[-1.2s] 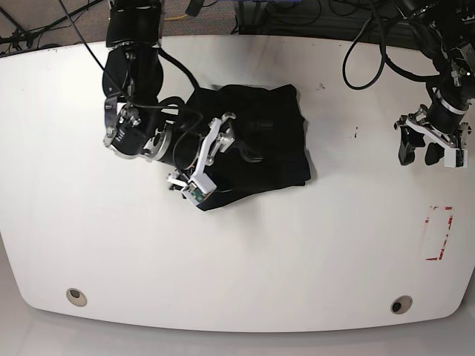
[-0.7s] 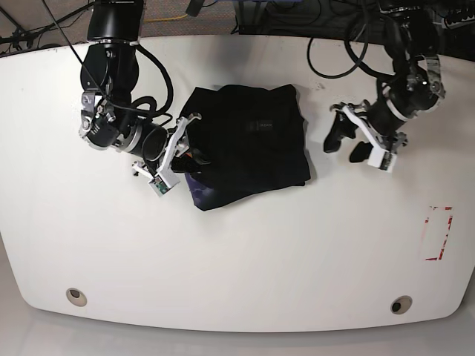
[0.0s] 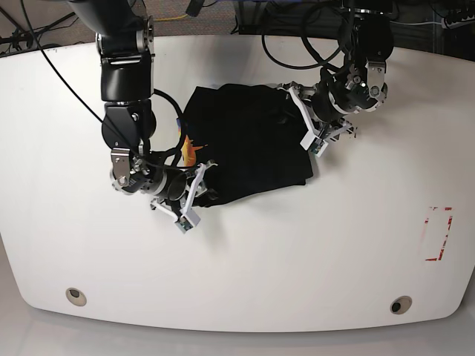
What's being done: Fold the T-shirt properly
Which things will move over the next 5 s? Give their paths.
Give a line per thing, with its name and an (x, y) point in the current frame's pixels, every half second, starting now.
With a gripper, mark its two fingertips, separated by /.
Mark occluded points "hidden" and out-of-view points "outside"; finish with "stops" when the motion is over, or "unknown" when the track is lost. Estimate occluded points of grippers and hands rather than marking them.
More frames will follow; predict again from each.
black T-shirt with sun print: (246, 144) (259, 148) (272, 152) (279, 154) (278, 153) (294, 154) (299, 154) (300, 154) (372, 161) (416, 156) (441, 146)
robot's left gripper: (301, 140)/(280, 128) (318, 172)/(300, 161) (324, 202)/(305, 191) (336, 206)/(313, 192) (301, 144)/(279, 131) (331, 138)/(310, 127) (337, 162)/(313, 149) (320, 170)/(286, 165) (367, 170)/(335, 166) (474, 153)/(447, 147) (444, 189)/(411, 181)
robot's right gripper: (219, 198)/(209, 203) (206, 169)/(197, 174) (234, 148)/(224, 155) (236, 162)/(226, 172) (224, 153)/(215, 162) (225, 153)/(216, 162) (225, 140)/(216, 148) (212, 141)/(203, 149) (191, 155)/(181, 162) (190, 161)/(180, 169) (166, 189)/(154, 196)

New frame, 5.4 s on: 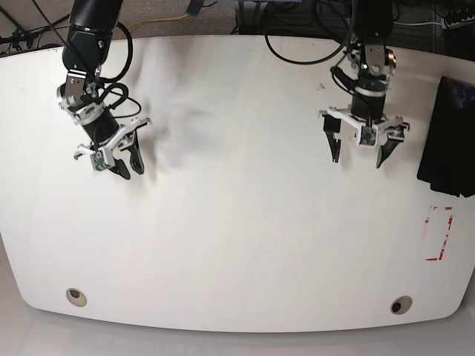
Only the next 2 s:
robot's left gripper: (382, 170)/(346, 166) (369, 86)/(330, 81) (359, 3)/outside outside (338, 7)/(316, 6)
robot's right gripper: (140, 175)/(129, 179) (129, 89)/(118, 92) (144, 14)/(134, 15) outside (177, 11)/(169, 11)

